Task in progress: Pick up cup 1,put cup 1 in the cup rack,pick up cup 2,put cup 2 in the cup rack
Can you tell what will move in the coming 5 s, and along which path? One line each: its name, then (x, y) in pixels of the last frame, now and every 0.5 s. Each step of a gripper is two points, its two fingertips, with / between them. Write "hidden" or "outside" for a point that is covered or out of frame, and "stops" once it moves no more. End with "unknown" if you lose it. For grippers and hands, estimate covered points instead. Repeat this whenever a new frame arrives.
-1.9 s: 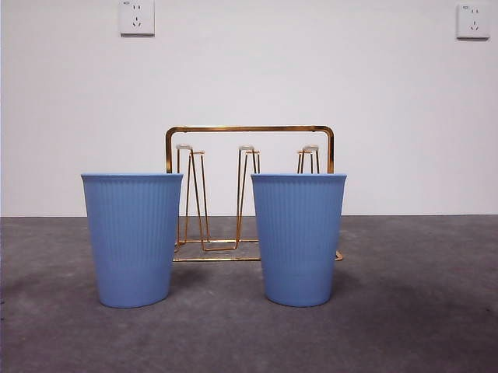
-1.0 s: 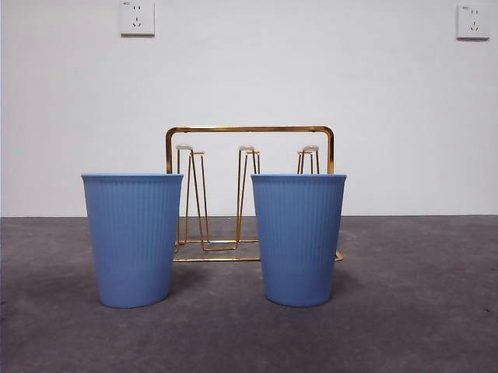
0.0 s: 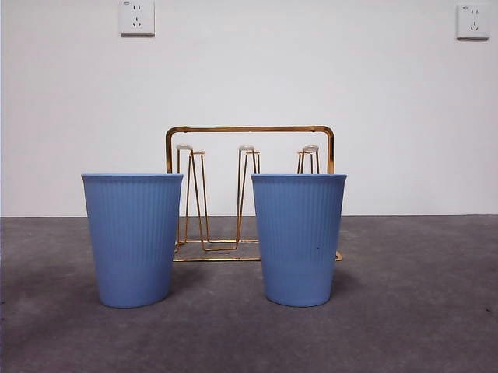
blue ribbed plastic cup: (299, 237) (299, 237) (299, 236) (304, 219) hidden hidden hidden hidden hidden hidden hidden
right gripper: outside (338, 70)/(408, 118) (305, 194)/(355, 206) (339, 197)/(347, 200) outside outside outside outside outside outside outside

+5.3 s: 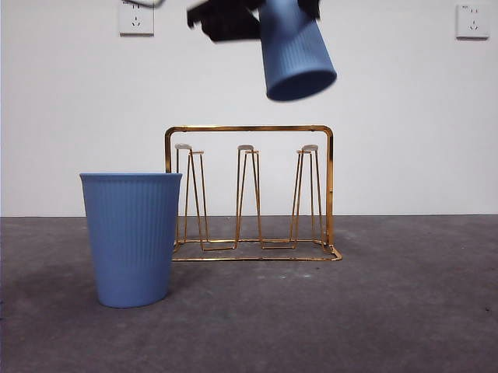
blue ribbed plastic cup: (294, 49) (311, 96) (311, 117) (312, 161) (310, 187) (314, 190) (315, 190) (315, 189) (307, 188) stops
left gripper: (271, 38)/(319, 20) (288, 86)/(334, 74) (289, 106)/(332, 97) (291, 147)/(335, 143) (288, 172)/(333, 170) (288, 181)/(340, 177) (283, 189)/(343, 185) (283, 184)/(347, 176) (284, 182)/(354, 167) outside outside

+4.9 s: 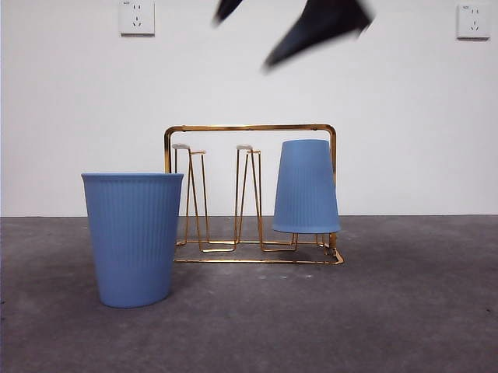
blue ribbed plastic cup: (132, 237) (132, 237) (145, 201) (166, 140) hidden hidden hidden hidden hidden hidden hidden
right gripper: (216, 22)/(265, 68) (150, 157)/(202, 184) (167, 165)/(190, 175) (198, 120)/(209, 124) outside outside outside outside outside outside outside

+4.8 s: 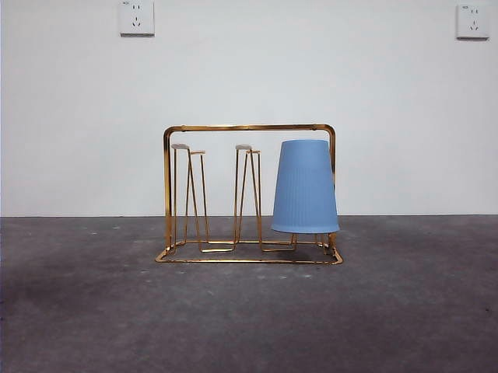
blue ribbed plastic cup: hidden hidden hidden (185, 44) (170, 67) (179, 82) (170, 86) (166, 103) (170, 137) (170, 174) (182, 186)
left gripper: outside outside outside (167, 40)/(223, 33) (154, 64)/(207, 62) (162, 79)/(215, 76) (154, 83)/(208, 81) (151, 99)/(204, 99) (156, 132)/(209, 135) (156, 168)/(209, 173) (156, 206)/(213, 209)

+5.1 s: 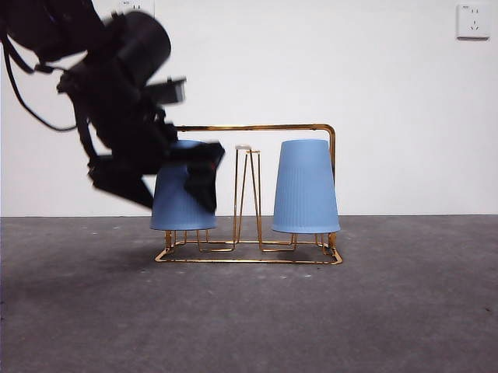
left gripper: (156, 211)/(214, 214) (107, 253)/(174, 258) outside outside outside outside outside outside outside outside outside

